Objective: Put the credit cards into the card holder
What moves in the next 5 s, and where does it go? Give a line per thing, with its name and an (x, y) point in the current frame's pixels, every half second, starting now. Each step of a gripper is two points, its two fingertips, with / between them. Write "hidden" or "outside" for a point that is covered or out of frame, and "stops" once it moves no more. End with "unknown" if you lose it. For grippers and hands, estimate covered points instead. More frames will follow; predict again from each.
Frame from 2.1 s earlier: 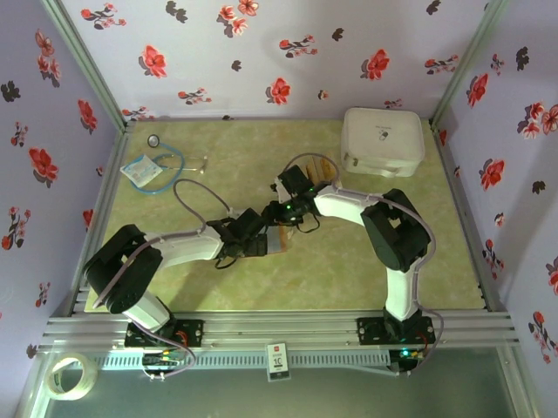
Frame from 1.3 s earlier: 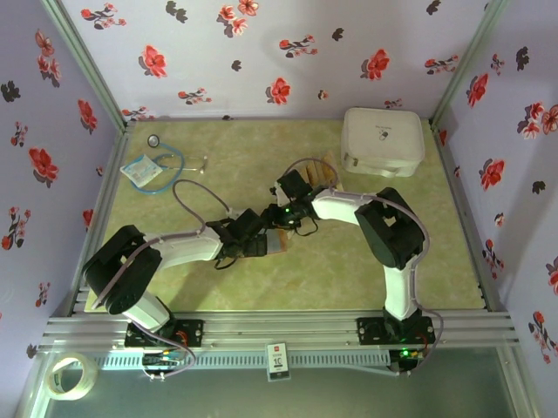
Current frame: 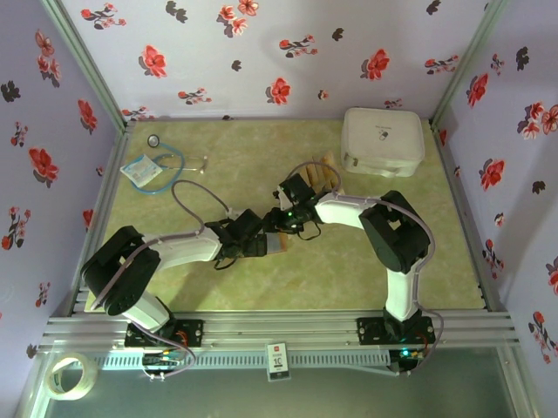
robot's left gripper: (229, 245)/(259, 244) (229, 245)/(259, 244) (229, 245)/(259, 244) (229, 245)/(259, 244) (229, 245)/(258, 244) (229, 245)/(258, 244) (229, 245)/(258, 244) (228, 245)/(258, 244) (216, 227)/(246, 223) (192, 241)/(222, 231) (190, 245)/(220, 235)
robot's right gripper: (265, 230)/(275, 231) (262, 231)/(270, 232) (265, 231)/(273, 232) (269, 240)/(277, 241) (268, 229)/(276, 230) (265, 225)/(273, 227) (263, 226)/(272, 228) (260, 229)/(268, 230) (252, 229)/(260, 231) (233, 232)/(243, 234) (230, 231)/(240, 233)

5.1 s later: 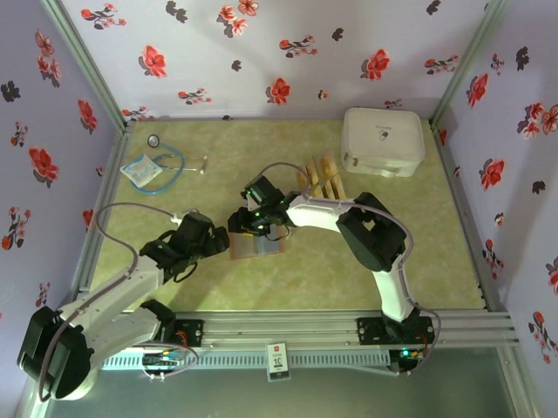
gold credit card: (318, 199) (318, 199) (318, 199) (318, 199) (318, 199) (318, 199) (318, 199) (318, 199) (316, 198) (314, 195) (304, 188)
robot's left gripper: (191, 245)/(220, 236) (197, 244)/(227, 237) (200, 242)/(230, 235) stops
robot's right gripper: (231, 230)/(241, 232) (269, 197)/(290, 196) (300, 184)/(331, 179) (319, 194)/(328, 193) (318, 192)/(326, 191) (316, 193)/(324, 192) (314, 198)/(321, 196) (314, 196)/(320, 194) (314, 196)/(317, 195) (315, 194)/(315, 194) (306, 180)/(306, 180)

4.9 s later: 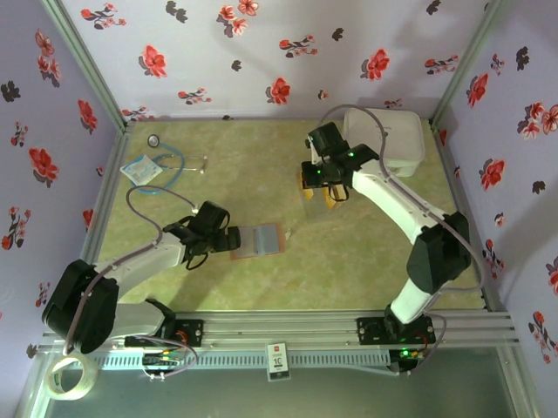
gold credit card: (307, 185) (286, 206) (274, 218) (269, 223) (262, 229) (261, 231) (259, 232) (258, 235) (258, 237) stops
robot's left gripper: (202, 241)/(232, 237) (204, 244)/(234, 241) (205, 247)/(236, 246) (205, 249)/(236, 248) stops
robot's right gripper: (309, 179)/(309, 179) (289, 208)/(289, 208) (279, 214)/(279, 214) (275, 220)/(275, 220) (268, 225)/(268, 225) (266, 227)/(266, 227) (265, 229)/(265, 229) (264, 231)/(264, 231) (264, 234)/(264, 234) stops

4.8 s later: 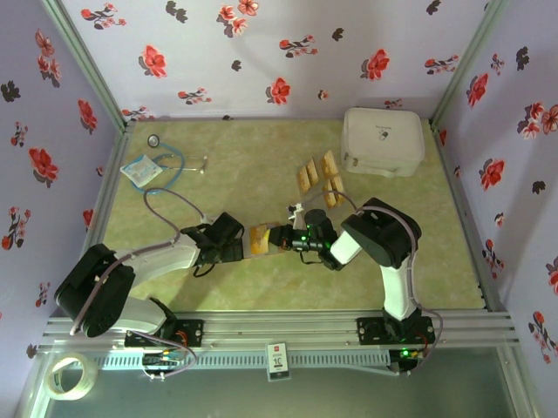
gold credit card: (259, 239) (258, 239) (257, 239) (257, 239) (262, 239) (262, 239) (262, 239) (260, 240) (257, 242) (249, 245) (245, 247)
robot's left gripper: (204, 252)/(234, 249) (204, 252)/(234, 249) (204, 252)/(234, 249) (202, 250)/(233, 246) (196, 248)/(226, 240) (195, 251)/(225, 244) stops
robot's right gripper: (265, 236)/(265, 236) (264, 236)/(264, 236) (259, 234)/(263, 236) (255, 231)/(264, 234) (252, 227)/(269, 230) (268, 220)/(273, 220) (277, 229)/(278, 228) (273, 231)/(274, 230) (266, 235)/(268, 235) (259, 239)/(260, 239) (252, 242)/(253, 242)

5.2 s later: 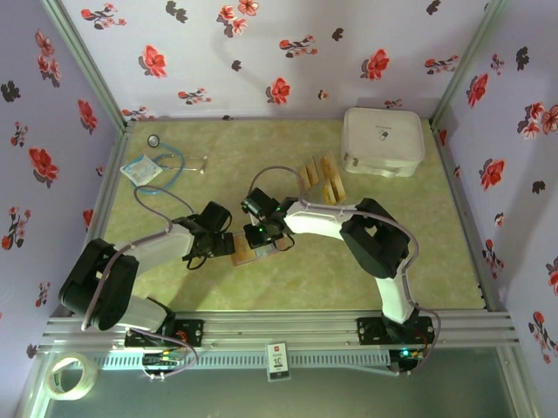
robot's left gripper: (195, 251)/(225, 246) (192, 246)/(223, 239) (193, 249)/(223, 243) (194, 249)/(224, 243) (193, 245)/(223, 239) (201, 252)/(230, 246) (205, 254)/(235, 249) (204, 254)/(234, 250) (204, 254)/(234, 250) (204, 254)/(234, 249) (190, 247)/(219, 236)
robot's right gripper: (252, 242)/(253, 242) (253, 235)/(255, 234) (253, 239)/(255, 239) (249, 239)/(251, 238) (262, 227)/(274, 225) (265, 229)/(279, 227) (264, 233)/(278, 231) (263, 236)/(277, 234) (259, 240)/(273, 238) (252, 240)/(264, 239) (235, 238)/(247, 237)

